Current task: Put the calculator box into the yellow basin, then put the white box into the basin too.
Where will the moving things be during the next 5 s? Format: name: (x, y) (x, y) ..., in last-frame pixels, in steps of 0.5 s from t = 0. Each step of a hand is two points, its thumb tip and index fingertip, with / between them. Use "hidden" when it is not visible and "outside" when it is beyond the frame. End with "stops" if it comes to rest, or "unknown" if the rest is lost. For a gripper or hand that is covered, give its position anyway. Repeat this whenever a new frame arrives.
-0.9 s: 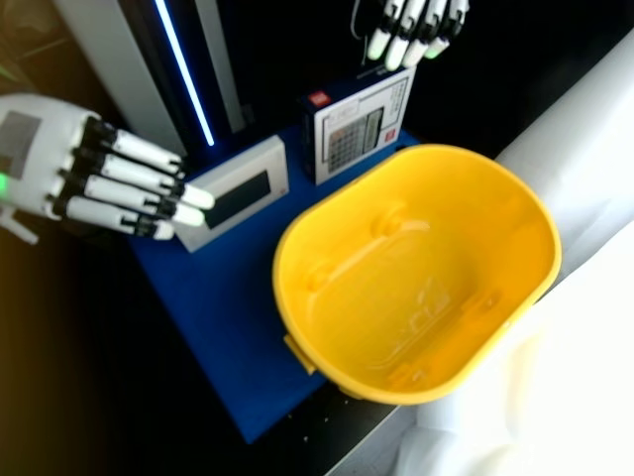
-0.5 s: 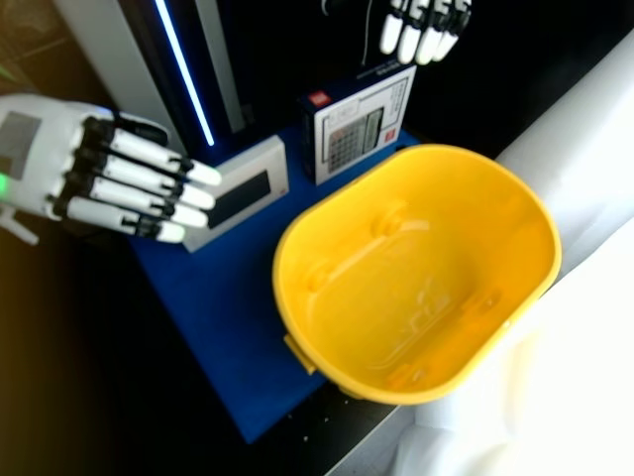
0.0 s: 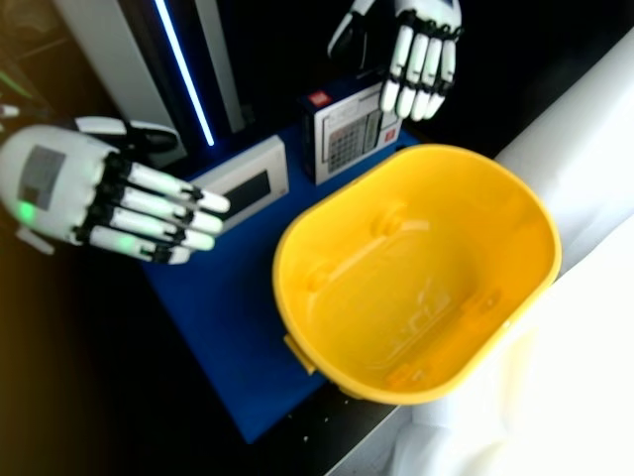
calculator box: (359, 123) (359, 123) (359, 125) (361, 101) (376, 50) (408, 20) (438, 67) (427, 163) (417, 267) (373, 285) (363, 284)
white box: (231, 193) (231, 193) (229, 192) (229, 188) (232, 188) (233, 194) (235, 195) (229, 188) (228, 185) (232, 175) (229, 144)
left robot hand: (177, 140)/(229, 206) (187, 157)/(232, 222) (184, 181)/(224, 220) (182, 193)/(221, 215) (183, 190)/(223, 213) (185, 195)/(222, 219) (187, 197)/(226, 222) (190, 197)/(225, 221) (192, 196)/(227, 220) (192, 183)/(232, 204) (177, 149)/(223, 176)
right robot hand: (331, 56)/(385, 110) (331, 76)/(380, 139) (345, 81)/(375, 135) (357, 60)/(378, 104) (365, 25)/(386, 62) outside (461, 15)/(490, 57) (441, 97)/(467, 153) (422, 138)/(512, 200) (451, 118)/(568, 165) (478, 120)/(592, 163)

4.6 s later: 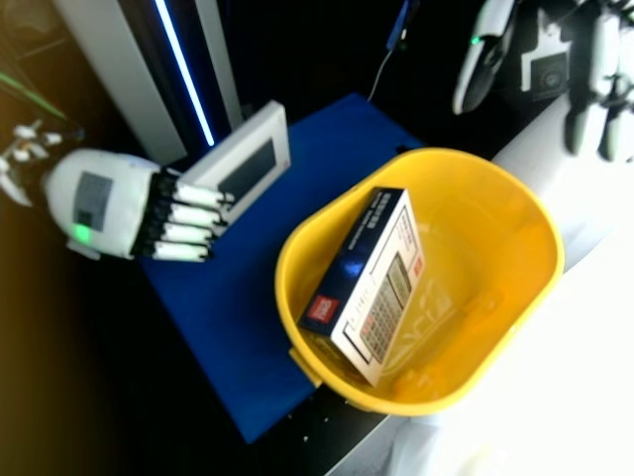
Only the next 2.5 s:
white box: (233, 173) (228, 136) (222, 100) (232, 70) (301, 61) (362, 84)
left robot hand: (192, 179)/(233, 199) (173, 142)/(221, 170) (154, 104)/(209, 141) (153, 73)/(216, 115) (224, 67)/(299, 106) (285, 94)/(368, 135)
right robot hand: (459, 112)/(579, 155) (483, 122)/(595, 165) (507, 132)/(611, 175) (525, 143)/(621, 186) (516, 159)/(606, 201) (526, 163)/(614, 203)

